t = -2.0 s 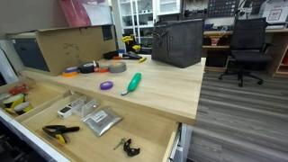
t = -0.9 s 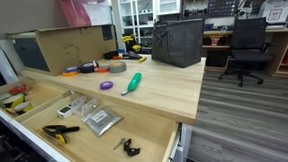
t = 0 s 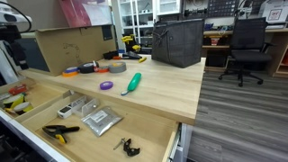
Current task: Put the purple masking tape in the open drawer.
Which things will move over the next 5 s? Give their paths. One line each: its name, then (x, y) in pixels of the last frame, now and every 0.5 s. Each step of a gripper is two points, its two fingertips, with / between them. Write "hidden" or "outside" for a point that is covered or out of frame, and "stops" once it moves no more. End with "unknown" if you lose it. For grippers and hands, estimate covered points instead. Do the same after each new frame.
gripper: (26, 69)/(20, 65) (52, 63)/(44, 61) (74, 60)/(66, 59) (88, 65)/(80, 63) (94, 71)/(86, 69) (94, 73)/(86, 71) (104, 80)/(96, 78) (111, 82)/(104, 81) (114, 80)/(107, 79) (114, 84)/(106, 83) (113, 85)/(106, 83)

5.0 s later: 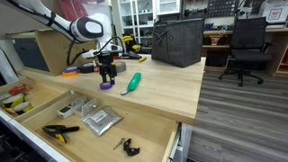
purple masking tape roll: (106, 86) (106, 86) (106, 86) (106, 86) (106, 86) (108, 87) (105, 85) (98, 81) (82, 80) (65, 82) (53, 86)
gripper: (113, 85)/(106, 83) (114, 86)/(107, 85) (116, 86)/(108, 85) (115, 86)/(107, 84) (115, 88)/(108, 87) (113, 88)/(111, 88) (110, 86)/(107, 85) (104, 82)/(101, 82) (88, 81)/(85, 81) (69, 83)/(67, 83) (57, 87)/(55, 87)

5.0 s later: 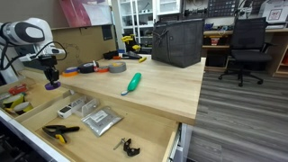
purple masking tape roll: (53, 86) (38, 91) (30, 94) (30, 94) (31, 94) (28, 96) (23, 96) (24, 94) (26, 93) stops
gripper: (57, 87)/(55, 87) (41, 93)/(39, 92) (33, 96)/(32, 95) (34, 96)/(32, 96) (34, 96)/(32, 96) (32, 98)/(31, 97) (26, 98)/(23, 97) (29, 95)/(26, 95) (31, 94)/(28, 93) (29, 94)/(26, 94) (31, 95)/(29, 94)

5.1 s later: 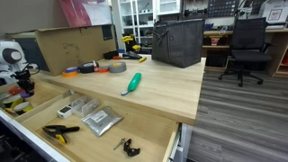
purple masking tape roll: (27, 94) (27, 96) (27, 98) (29, 97) (30, 99) (31, 101) stops
gripper: (32, 95)/(29, 95) (32, 97)/(29, 97) (32, 99)/(29, 99) (34, 98)/(31, 98) (35, 101)/(32, 100) (37, 103)/(33, 103) (39, 99)/(30, 99) (39, 93)/(29, 93) (41, 90)/(32, 90) (43, 88)/(34, 88) (41, 77)/(31, 78)

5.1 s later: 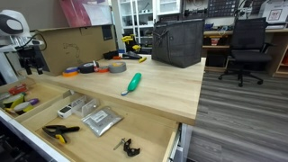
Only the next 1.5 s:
gripper: (41, 74)/(31, 75) (41, 66)/(31, 65) (36, 60)/(28, 59) (15, 48)/(8, 47)

